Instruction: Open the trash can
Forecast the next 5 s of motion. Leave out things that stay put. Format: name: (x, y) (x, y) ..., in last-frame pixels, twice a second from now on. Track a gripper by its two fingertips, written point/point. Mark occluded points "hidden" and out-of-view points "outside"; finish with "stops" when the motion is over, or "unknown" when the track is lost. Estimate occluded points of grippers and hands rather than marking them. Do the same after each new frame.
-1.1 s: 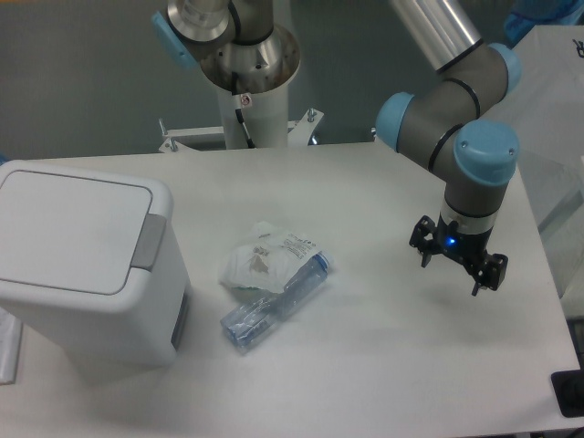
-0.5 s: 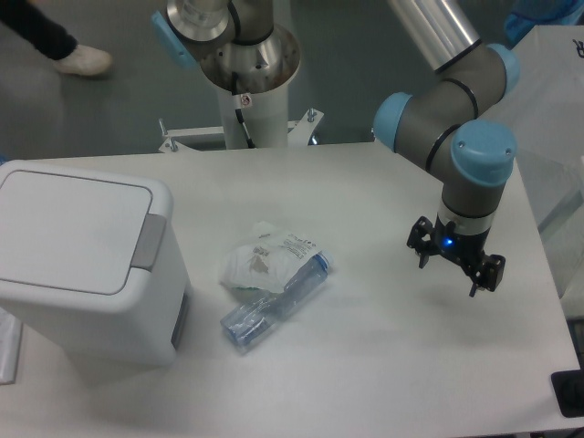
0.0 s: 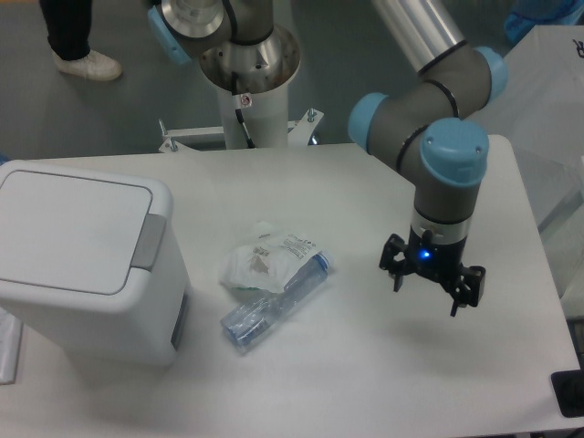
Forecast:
white trash can lid: (69, 231) (69, 231) (69, 231) (69, 231) (69, 231) (69, 231) (69, 231) (69, 231) (69, 231) (18, 194) (7, 190)
gripper: (454, 312)/(401, 290) (396, 319)/(333, 300) (299, 315)/(233, 290) (278, 293)/(212, 269) (247, 286)/(181, 261) (238, 274)/(173, 248) (226, 269)/(162, 241) (223, 270)/(159, 243) stops

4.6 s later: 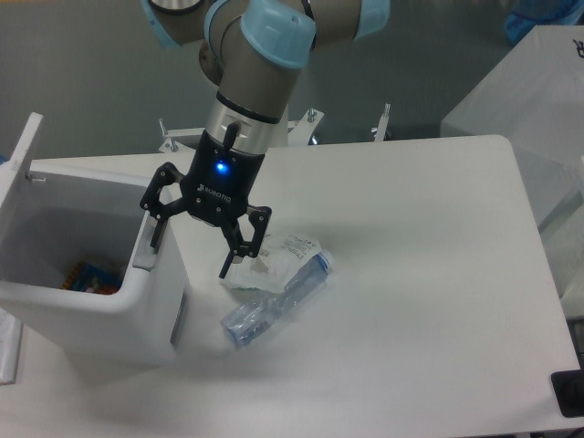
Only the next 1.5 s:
gripper: (221, 274)/(159, 246) (222, 274)/(159, 246) (236, 289)/(171, 262) (331, 327)/(264, 305)

